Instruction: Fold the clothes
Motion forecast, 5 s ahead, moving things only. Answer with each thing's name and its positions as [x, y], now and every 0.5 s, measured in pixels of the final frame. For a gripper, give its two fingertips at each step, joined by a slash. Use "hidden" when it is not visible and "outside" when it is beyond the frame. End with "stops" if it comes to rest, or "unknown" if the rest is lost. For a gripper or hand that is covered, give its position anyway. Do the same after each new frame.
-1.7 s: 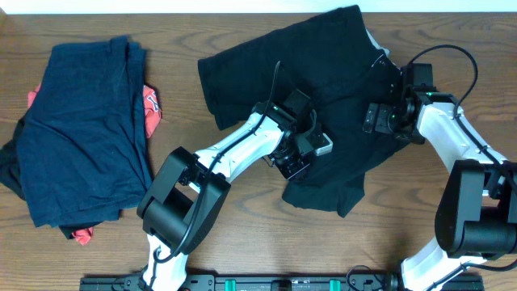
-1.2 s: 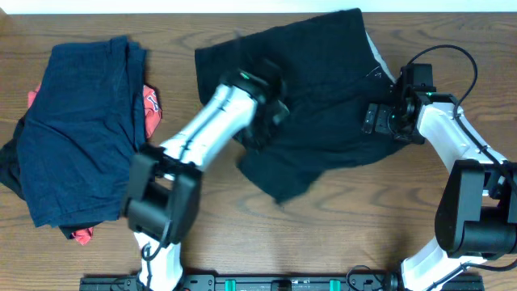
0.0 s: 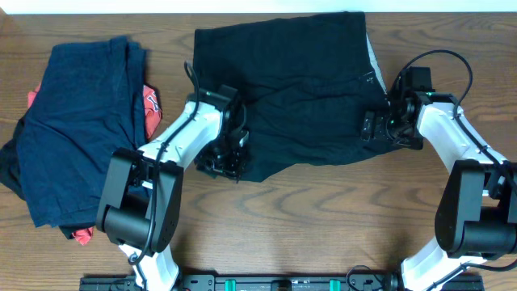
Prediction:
black shorts: [289, 95] [289, 95] [290, 95] [290, 95] [288, 92] [287, 90] [287, 90] [287, 90] [294, 88] [309, 110] [323, 131]
robot's left gripper: [218, 176]/[238, 182] [223, 160]/[247, 169] [236, 168]/[255, 177] [245, 172]/[246, 173] [216, 155]/[217, 156] [209, 144]/[210, 145] [212, 146]/[213, 147] [214, 142]/[215, 142] [206, 133]/[207, 134] [176, 136]/[177, 136] [187, 119]/[188, 119]
robot's right gripper: [364, 134]/[400, 142] [364, 133]/[400, 140] [364, 133]/[400, 140] [364, 133]/[400, 140] [364, 133]/[400, 140] [362, 140]/[391, 148] [369, 147]/[402, 160] [373, 158]/[377, 159] [410, 129]/[410, 129] [419, 140]/[419, 140] [432, 139]/[432, 139]

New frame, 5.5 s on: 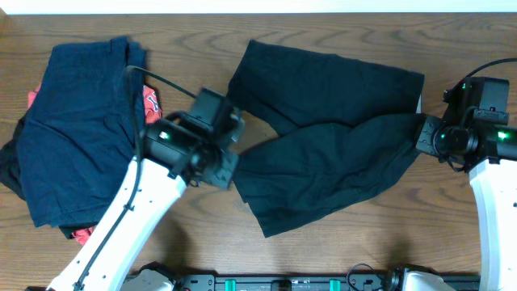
black shorts: [323, 131] [323, 131] [323, 131] [323, 131] [323, 131] [323, 130] [322, 125] [320, 117] [326, 119] [329, 121] [331, 123]
robot's left gripper: [212, 167]/[234, 177] [255, 206]/[273, 232] [259, 210]/[275, 234] [256, 209]/[277, 239] [254, 210]/[276, 240] [262, 223]/[263, 224] [269, 192]/[269, 193] [226, 149]/[227, 149] [199, 132]/[200, 132] [223, 100]/[224, 101] [257, 61]/[258, 61]
robot's right gripper: [427, 139]/[427, 139] [427, 138]/[427, 138] [427, 137]/[427, 137] [427, 139]/[427, 139] [427, 140]/[427, 140] [427, 141]/[427, 141] [427, 140]/[427, 140] [431, 145]/[431, 145] [439, 175]/[439, 175] [438, 167]/[438, 167] [428, 153]/[428, 153]

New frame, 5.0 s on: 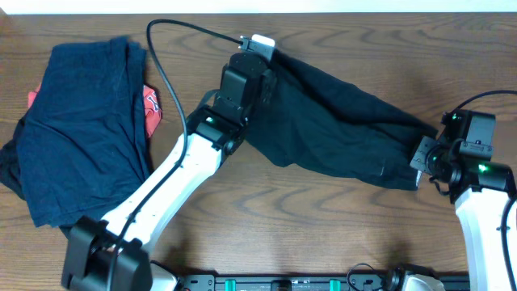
robot's left gripper: [257, 61]/[258, 61] [270, 47]/[271, 47] [270, 48]/[276, 49] [246, 69]/[282, 82] [250, 84]/[285, 99] [243, 88]/[278, 103] [240, 92]/[274, 108] [215, 97]/[250, 109] [232, 80]/[264, 98] [233, 101]/[262, 120] [215, 115]/[244, 133]
robot's right gripper: [428, 153]/[428, 153] [438, 141]/[438, 141] [436, 134]/[437, 134] [426, 105]/[448, 117] [391, 110]/[411, 117] [404, 104]/[426, 114] [404, 101]/[425, 111] [364, 101]/[385, 105] [346, 111]/[366, 114] [352, 116]/[374, 119] [355, 121]/[379, 124]

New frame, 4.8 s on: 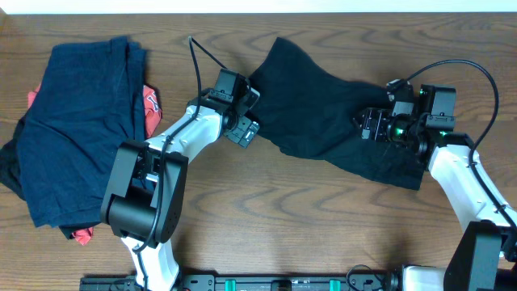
black shorts: [334, 118] [334, 118] [334, 118] [334, 118] [334, 118] [332, 118] [322, 120] [307, 122] [308, 122] [310, 119] [314, 116]
robot's left gripper: [218, 114]/[247, 133] [215, 117]/[246, 129] [212, 102]/[243, 100] [221, 109]/[248, 104] [224, 106]/[245, 103] [241, 106]/[247, 105] [226, 117]/[227, 117] [218, 131]/[218, 131] [211, 136]/[227, 126] [206, 129]/[231, 118] [203, 124]/[230, 114]
robot's right gripper: [353, 118]/[378, 120] [357, 121]/[382, 124] [361, 122]/[387, 125] [361, 124]/[387, 127] [361, 124]/[388, 128] [361, 124]/[388, 128] [361, 125]/[388, 129] [379, 127]/[402, 136] [391, 138]/[396, 140] [397, 120]/[397, 120] [396, 112]/[401, 113]

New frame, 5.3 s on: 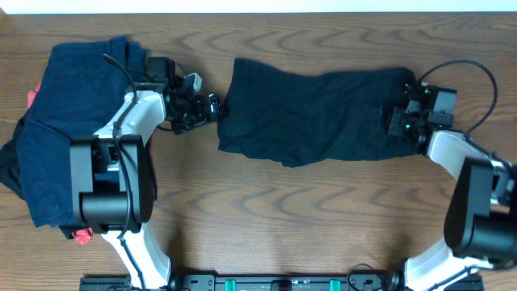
robot's left gripper: [198, 123]/[226, 114] [193, 101]/[223, 96] [225, 94]/[253, 96] [249, 105]/[249, 104] [239, 102]/[239, 102] [240, 110]/[241, 110] stops
robot's right gripper: [389, 115]/[401, 118] [378, 101]/[396, 105] [375, 105]/[393, 109] [374, 111]/[392, 115] [374, 113]/[393, 118] [376, 118]/[396, 124] [409, 109]/[436, 121] [413, 119]/[435, 130] [405, 122]/[424, 129] [406, 122]/[417, 126] [412, 124]/[412, 124]

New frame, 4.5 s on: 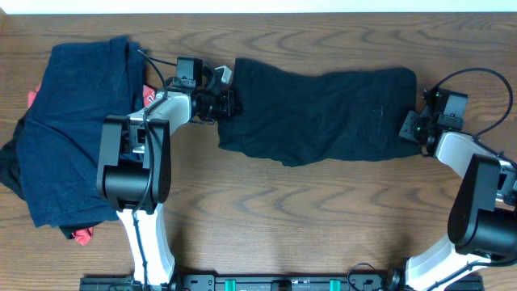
black shorts: [316, 115] [316, 115] [318, 114] [320, 114] [296, 109] [280, 107] [276, 108] [274, 111] [269, 112] [264, 113] [262, 113]
robot's left gripper: [241, 109]/[241, 109] [240, 109]/[241, 109] [241, 109]/[241, 109] [242, 109]/[243, 109] [242, 109]/[243, 109] [242, 109]/[243, 109] [242, 109]/[243, 109] [242, 109]/[243, 109] [242, 109]/[242, 109] [188, 87]/[215, 83] [186, 96]/[216, 91]
robot's right gripper: [406, 122]/[416, 126] [412, 124]/[412, 124] [421, 122]/[421, 122] [423, 114]/[423, 114] [345, 84]/[345, 84] [284, 92]/[284, 92] [274, 89]/[274, 89] [252, 92]/[264, 88] [247, 90]/[278, 81] [277, 86]/[309, 84] [273, 106]/[305, 90]

